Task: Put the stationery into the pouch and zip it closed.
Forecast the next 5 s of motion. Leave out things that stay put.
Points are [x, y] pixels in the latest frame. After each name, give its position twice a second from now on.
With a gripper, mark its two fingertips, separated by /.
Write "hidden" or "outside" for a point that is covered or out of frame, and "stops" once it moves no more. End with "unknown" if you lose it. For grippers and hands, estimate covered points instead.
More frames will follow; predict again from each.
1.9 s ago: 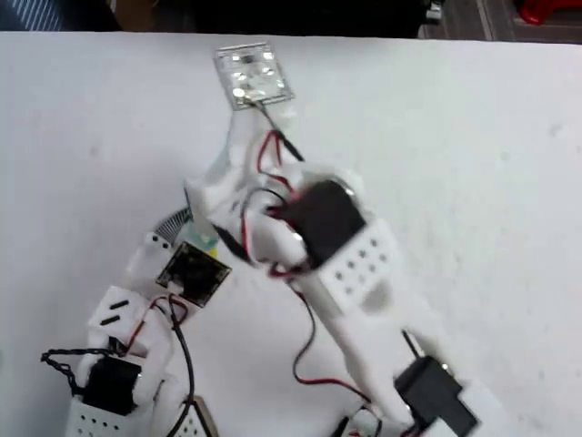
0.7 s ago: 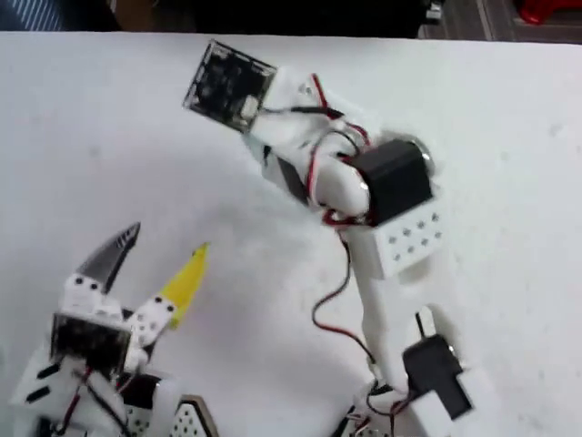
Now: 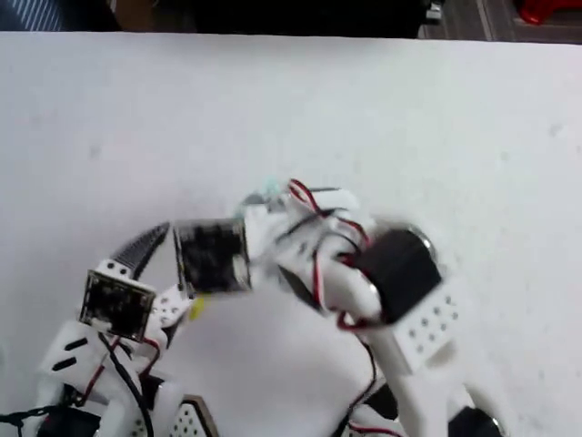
clear zip pouch with teal trim: [305, 229] [295, 225] [285, 221] [275, 217] [280, 198] [288, 198] [287, 217] [278, 213] [273, 210] [272, 217] [270, 224]
left gripper: [170, 221]/[218, 269] [174, 225]/[226, 264] [178, 228]/[233, 259] [182, 231]/[241, 255] [153, 219]/[213, 229] [158, 211]/[215, 217] [200, 214]/[251, 229] [209, 219]/[260, 239] [200, 216]/[254, 240] [188, 209]/[247, 239] [177, 203]/[240, 237]
right gripper: [255, 209]/[254, 199] [252, 208]/[251, 198] [249, 206]/[248, 196] [246, 204]/[246, 194] [252, 204]/[253, 194] [262, 225]/[263, 216] [259, 258]/[260, 248] [259, 241]/[261, 230] [261, 225]/[262, 213] [257, 226]/[257, 211] [253, 227]/[252, 209]

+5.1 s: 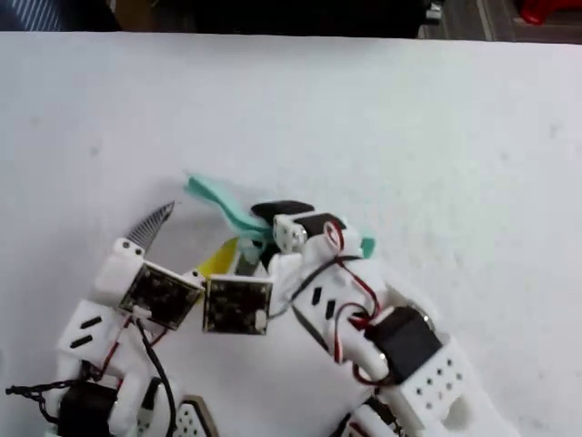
clear zip pouch with teal trim: [269, 226] [272, 242] [274, 252] [269, 235] [265, 219] [263, 207] [266, 199] [267, 197] [267, 197] [258, 192] [255, 194]
left gripper: [175, 201]/[238, 237] [205, 212]/[256, 260] [229, 220]/[269, 275] [231, 220]/[259, 256] [232, 220]/[250, 237] [235, 220]/[246, 225] [240, 220]/[251, 224] [243, 219]/[253, 224] [243, 219]/[254, 224] [236, 217]/[247, 223] [234, 217]/[246, 224]
right gripper: [252, 228]/[251, 208] [252, 245]/[250, 227] [252, 255]/[250, 235] [252, 239]/[255, 207] [252, 222]/[260, 178] [267, 205]/[281, 156] [305, 187]/[326, 144] [308, 202]/[342, 160] [267, 219]/[306, 170] [252, 202]/[272, 183] [244, 209]/[263, 192]

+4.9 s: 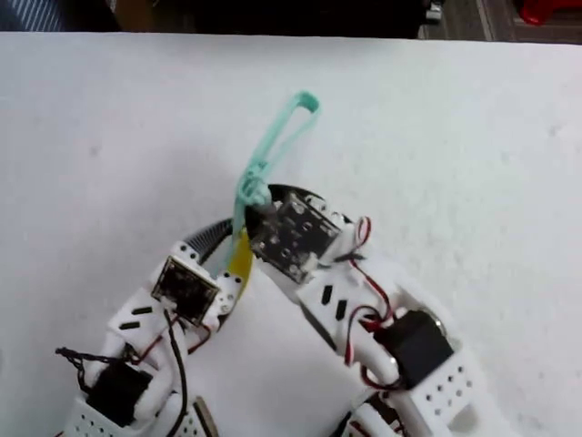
clear zip pouch with teal trim: [256, 191] [249, 208] [234, 208] [231, 209] [233, 211] [233, 211] [241, 208] [248, 206] [239, 202] [235, 196] [262, 183]
left gripper: [236, 218]/[246, 224] [226, 213]/[242, 224] [211, 218]/[231, 219] [209, 217]/[235, 212] [209, 210]/[233, 208] [207, 210]/[230, 207] [213, 211]/[235, 212] [219, 213]/[241, 217] [210, 210]/[232, 211] [210, 203]/[232, 203] [262, 183]/[277, 196]
right gripper: [248, 201]/[267, 186] [229, 239]/[245, 215] [223, 185]/[235, 162] [239, 132]/[252, 115] [249, 106]/[261, 89] [245, 96]/[256, 82] [271, 94]/[284, 82] [303, 96]/[319, 85] [327, 106]/[352, 93] [352, 120]/[382, 106] [375, 146]/[401, 136]

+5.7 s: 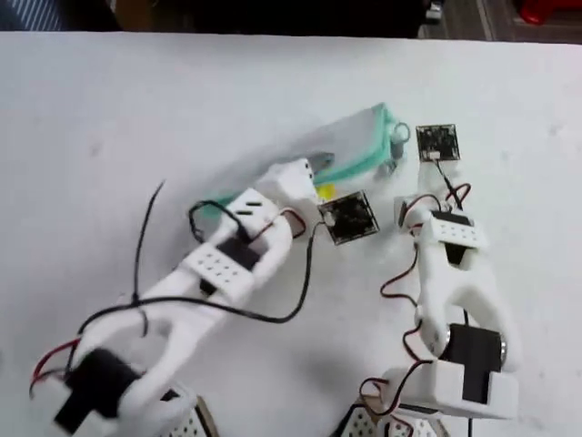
clear zip pouch with teal trim: [300, 166] [286, 184] [282, 208] [281, 218] stops
left gripper: [334, 156]/[340, 186] [323, 186]/[337, 213] [291, 200]/[312, 220] [241, 191]/[253, 198] [202, 195]/[196, 207] [211, 199]/[197, 214] [191, 212]/[173, 225] [133, 209]/[139, 212] [87, 218]/[92, 221] [55, 272]/[58, 275] [55, 290]/[58, 292]
right gripper: [407, 182]/[427, 178] [407, 182]/[427, 178] [408, 182]/[429, 179] [405, 186]/[425, 182] [392, 192]/[411, 187] [384, 192]/[402, 187] [383, 192]/[399, 187] [394, 175]/[409, 171] [371, 187]/[381, 182] [400, 263]/[409, 258] [394, 269]/[403, 265]

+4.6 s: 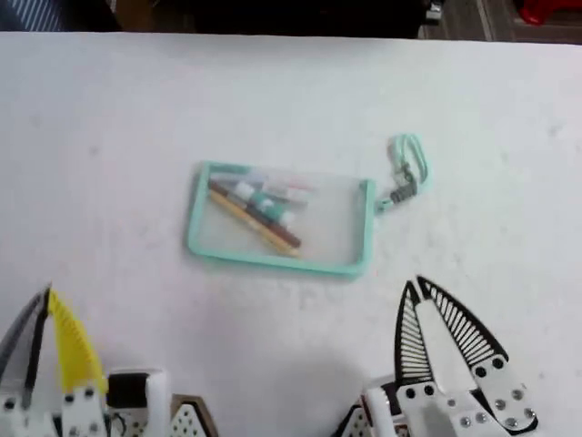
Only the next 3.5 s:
left gripper: [49, 285]/[52, 288] [57, 291]/[60, 293] [110, 236]/[114, 239] [151, 237]/[157, 239] [159, 243]/[166, 245] [163, 273]/[169, 275] [164, 279]/[170, 280] [164, 279]/[170, 280]
right gripper: [408, 280]/[417, 276] [391, 266]/[399, 262] [356, 229]/[365, 226] [333, 224]/[340, 221] [349, 233]/[356, 230] [350, 273]/[357, 269] [350, 280]/[357, 277] [350, 280]/[357, 277]

